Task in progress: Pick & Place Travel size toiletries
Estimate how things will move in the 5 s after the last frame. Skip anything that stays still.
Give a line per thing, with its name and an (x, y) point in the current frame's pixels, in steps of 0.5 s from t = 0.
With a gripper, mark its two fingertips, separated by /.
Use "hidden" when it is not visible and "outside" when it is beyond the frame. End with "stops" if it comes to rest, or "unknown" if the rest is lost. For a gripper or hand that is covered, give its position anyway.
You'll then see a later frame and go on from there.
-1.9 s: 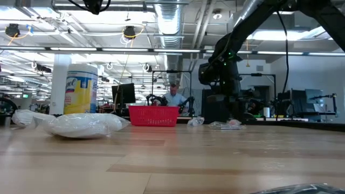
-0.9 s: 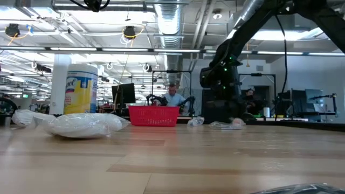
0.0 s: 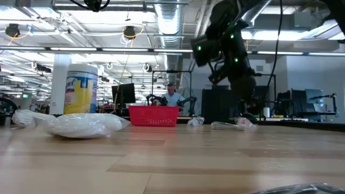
red and white toothbrush in clear wrapper: (245, 123) (245, 123) (245, 123) (245, 123) (244, 124) (242, 124) (243, 125) (247, 125) (250, 126) (250, 126) (260, 126)
small clear plastic packet: (227, 126) (227, 126) (227, 126) (227, 126) (227, 126) (227, 126) (223, 126) (216, 126) (209, 127) stops
robot's right gripper: (248, 104)/(248, 104) (251, 105)/(247, 103) (258, 114)/(243, 108) (257, 119)/(242, 115) (263, 130)/(248, 123) (258, 124)/(247, 117) (252, 128)/(244, 124) (258, 124)/(258, 123) (255, 118)/(245, 115) (261, 132)/(249, 128) (266, 132)/(266, 132)

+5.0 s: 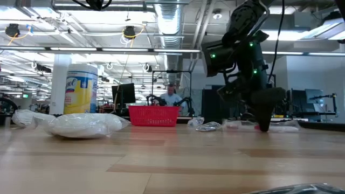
red and white toothbrush in clear wrapper: (260, 126) (238, 88) hidden hidden (128, 1) (120, 1) (123, 1) (123, 1) (128, 2) (126, 2) (125, 2)
robot's right gripper: (266, 132)/(266, 132) (233, 86)/(234, 86) outside outside outside outside outside outside outside stops

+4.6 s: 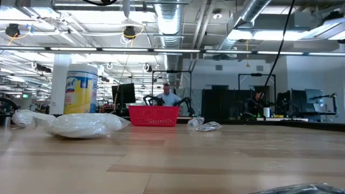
red and white toothbrush in clear wrapper: (126, 2) (124, 2) (122, 2) (113, 4) (77, 10) hidden hidden hidden hidden hidden hidden

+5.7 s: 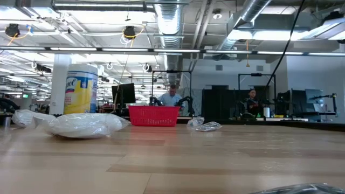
robot's left gripper: outside outside outside outside outside outside outside outside outside outside (39, 14)/(39, 13)
robot's right gripper: outside outside outside outside outside outside outside outside outside outside outside/(234, 10)

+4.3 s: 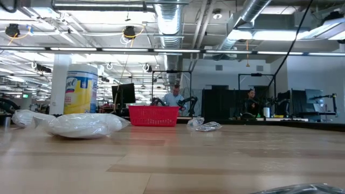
white lettered pouch in plastic wrap: (33, 119) (33, 119) (33, 119) (33, 119) (33, 119) (31, 120) (32, 119) (34, 117) (37, 76) (41, 24) (45, 4)
robot's left gripper: outside (20, 17)/(20, 16) (61, 29)/(61, 29) (68, 81)/(68, 82) (39, 103)/(38, 109) (29, 115)/(24, 124) (26, 120)/(22, 127) (32, 117)/(29, 120) (49, 84)/(46, 81) (46, 5)/outside outside
robot's right gripper: outside outside/(221, 20) outside outside/(238, 15) outside/(238, 14) outside/(238, 14) outside/(238, 14) outside/(238, 14) outside/(237, 14) outside/(216, 6) outside

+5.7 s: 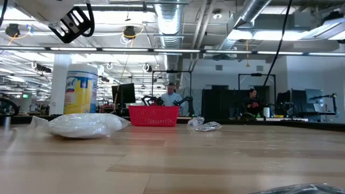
white lettered pouch in plastic wrap: (50, 4) (64, 6) (70, 5) (71, 6) (118, 7) hidden hidden hidden hidden hidden hidden
robot's left gripper: outside outside outside outside (69, 8)/outside (102, 32)/outside (144, 21)/outside (168, 59)/(163, 23) (175, 42)/outside (178, 41)/outside (177, 40)/outside

